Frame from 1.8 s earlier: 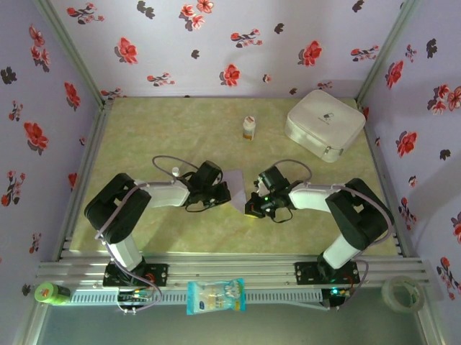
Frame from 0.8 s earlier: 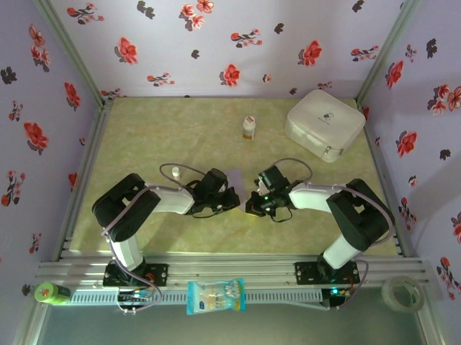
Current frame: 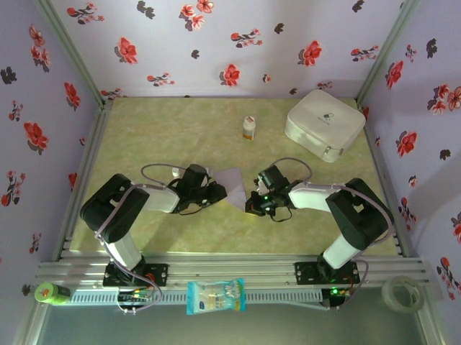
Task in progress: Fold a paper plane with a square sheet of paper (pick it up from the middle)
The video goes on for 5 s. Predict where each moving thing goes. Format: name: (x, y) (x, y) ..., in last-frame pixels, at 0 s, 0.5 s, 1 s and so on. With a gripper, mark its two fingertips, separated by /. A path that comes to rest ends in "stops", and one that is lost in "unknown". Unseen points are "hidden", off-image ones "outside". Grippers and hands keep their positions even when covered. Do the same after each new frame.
robot's left gripper: (224, 195)/(226, 194) (212, 192)/(215, 191) (213, 189)/(217, 187) (215, 192)/(220, 188) (214, 191)/(219, 187) (218, 188)/(223, 183) (223, 182)/(226, 179) (225, 178)/(225, 178) (228, 184)/(228, 184) stops
robot's right gripper: (247, 211)/(247, 211) (246, 212)/(246, 213) (246, 194)/(250, 196) (245, 196)/(249, 198) (246, 194)/(246, 194) (246, 192)/(246, 192) (248, 194)/(248, 194) (250, 194)/(252, 195) (255, 201)/(261, 201) (249, 213)/(257, 207) (245, 214)/(253, 207)

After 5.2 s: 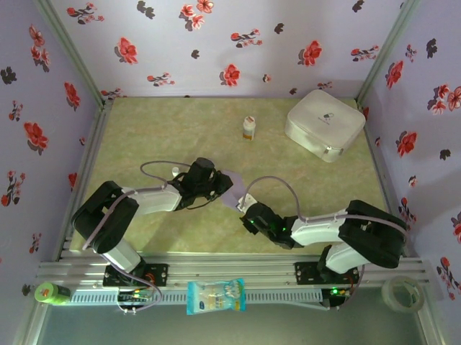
lilac folded paper: (232, 190) (232, 190) (232, 190) (229, 190) (225, 191) (221, 191) stops
robot's left gripper: (230, 184)/(232, 183) (230, 183)/(231, 182) (230, 183)/(231, 183) (229, 184)/(231, 182) (216, 179)/(222, 174) (214, 180)/(218, 177) (215, 182)/(217, 181) (217, 184)/(218, 182) (216, 186)/(216, 186) (222, 187)/(222, 187) (223, 187)/(223, 187)
robot's right gripper: (245, 213)/(251, 207) (245, 211)/(249, 208) (245, 210)/(248, 208) (246, 209)/(247, 209) (243, 208)/(243, 208) (238, 207)/(238, 207) (232, 208)/(232, 208) stops

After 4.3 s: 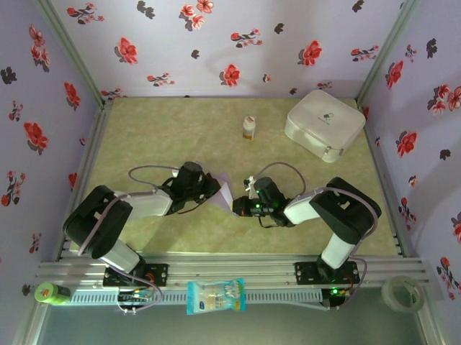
robot's right gripper: (232, 206)/(232, 206) (233, 206)/(233, 206) (233, 206)/(233, 206) (233, 206)/(233, 206) (233, 206)/(233, 206) (234, 208)/(236, 209) (235, 210)/(236, 210) (235, 211)/(236, 212) (237, 214)/(238, 214) stops

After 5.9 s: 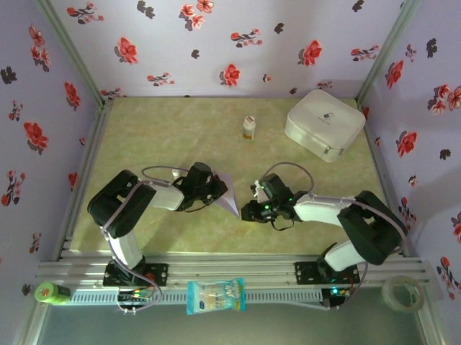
robot's right gripper: (242, 217)/(246, 217) (232, 208)/(232, 208) (232, 213)/(232, 213) (233, 213)/(233, 213) (233, 213)/(233, 213) (233, 213)/(233, 213) (234, 213)/(235, 213) (232, 208)/(232, 208) (240, 220)/(240, 220) (235, 206)/(235, 206) (233, 201)/(233, 201)

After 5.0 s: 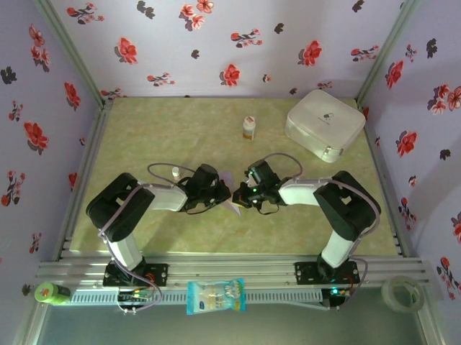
robot's left gripper: (229, 194)/(229, 194) (229, 194)/(229, 194) (224, 188)/(224, 188) (219, 183)/(219, 183) (216, 180)/(216, 180) (212, 177)/(212, 177) (214, 170)/(214, 170) (224, 188)/(224, 188) stops
robot's right gripper: (233, 201)/(233, 201) (235, 204)/(236, 204) (236, 204)/(236, 204) (237, 205)/(237, 205) (238, 205)/(238, 205) (240, 207)/(240, 207) (241, 208)/(241, 208) (241, 208)/(241, 208) (236, 203)/(236, 203) (236, 209)/(236, 209) (246, 219)/(247, 219)

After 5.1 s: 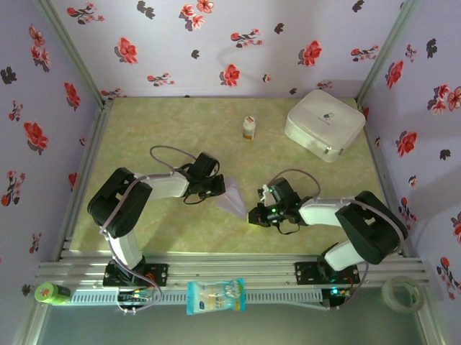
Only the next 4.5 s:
robot's left gripper: (222, 189)/(222, 189) (222, 189)/(222, 189) (222, 189)/(222, 189) (221, 184)/(222, 183) (233, 192)/(233, 192) (231, 194)/(231, 194) (223, 189)/(223, 189) (214, 182)/(214, 182) (212, 174)/(212, 174) (233, 191)/(233, 191)
robot's right gripper: (248, 221)/(249, 221) (247, 209)/(248, 210) (235, 202)/(236, 202) (237, 206)/(237, 206) stops

